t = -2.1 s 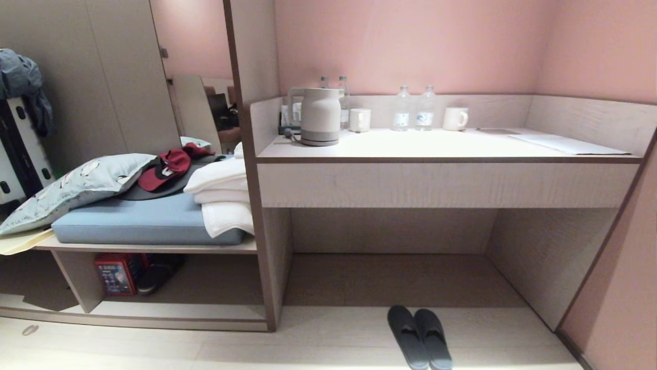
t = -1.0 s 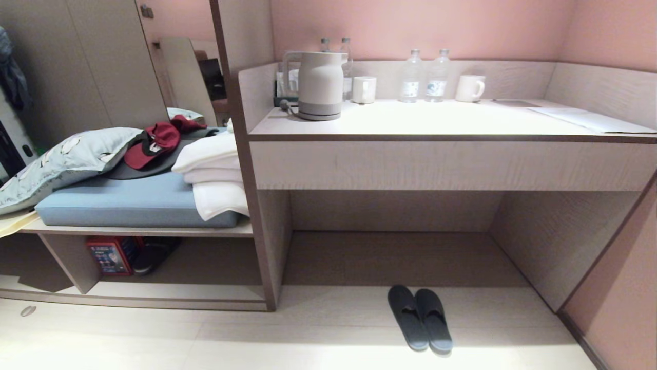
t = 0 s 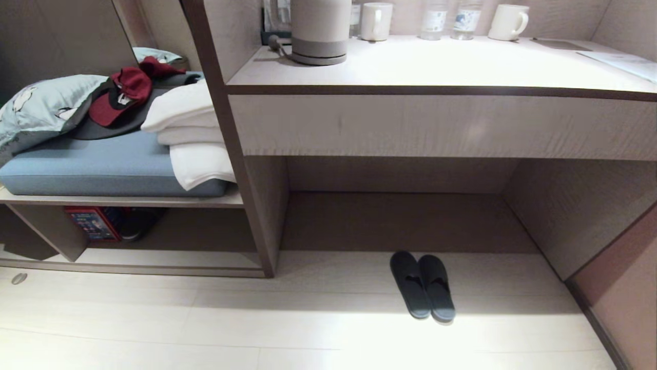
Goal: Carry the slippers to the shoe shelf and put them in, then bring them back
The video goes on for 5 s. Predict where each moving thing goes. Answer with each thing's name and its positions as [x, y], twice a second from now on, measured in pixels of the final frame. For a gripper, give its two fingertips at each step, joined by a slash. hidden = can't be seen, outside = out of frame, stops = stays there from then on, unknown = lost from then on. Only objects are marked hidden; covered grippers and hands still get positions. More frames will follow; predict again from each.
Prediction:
pair of dark slippers: [423, 286] [426, 270] [430, 254] [434, 239] [440, 225] [448, 208] [458, 192] [470, 176] [486, 159] [508, 140] [531, 122]

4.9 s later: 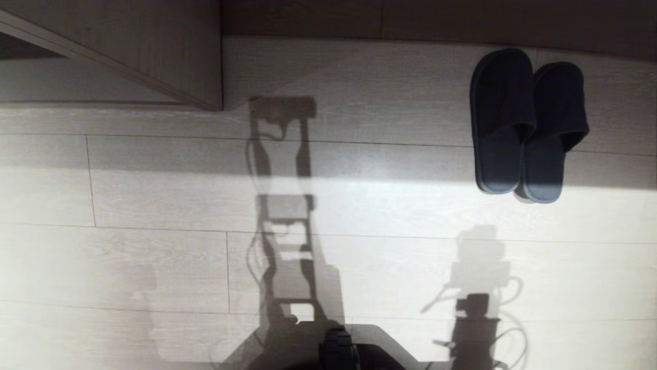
pair of dark slippers: [528, 124] [540, 116] stops
robot's right gripper: outside outside outside outside outside outside outside [653, 246]/[656, 246] [607, 225]/[609, 225] [587, 205]/[589, 205] [574, 192]/[576, 192]

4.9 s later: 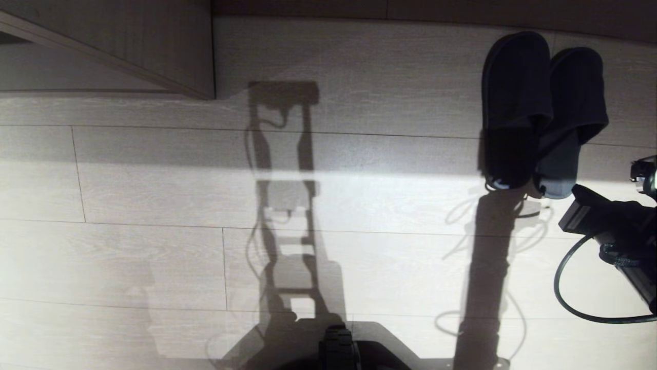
robot's right gripper: [577, 192]/[579, 192] [566, 183]/[568, 184] [559, 175]/[567, 176] [542, 168]/[583, 173] [529, 156]/[581, 164] [523, 144]/[576, 155] [524, 132]/[578, 144] [519, 127]/[572, 139] [517, 117]/[570, 127] [522, 114]/[575, 125] [534, 117]/[566, 123]

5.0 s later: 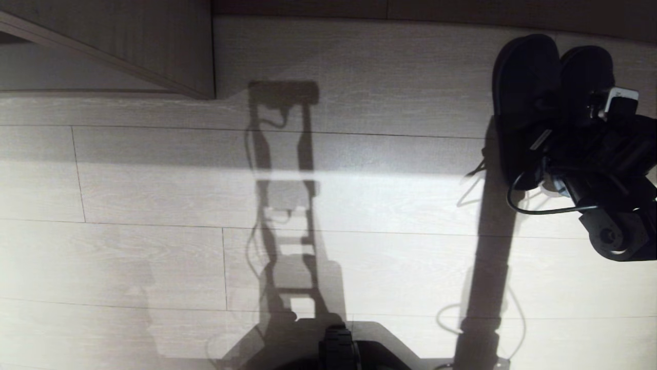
pair of dark slippers: [551, 114] [564, 112] [576, 110] [589, 110] [602, 146] [627, 190] [638, 246] [640, 307] [641, 354] [639, 361] [646, 364]
robot's right gripper: [534, 117]/[566, 123] [551, 120]/[553, 120] [569, 110]/[571, 110] [587, 114]/[588, 114] [598, 148]/[600, 148] [631, 190]/[633, 190] [652, 260]/[654, 260] [656, 336]/outside outside outside outside

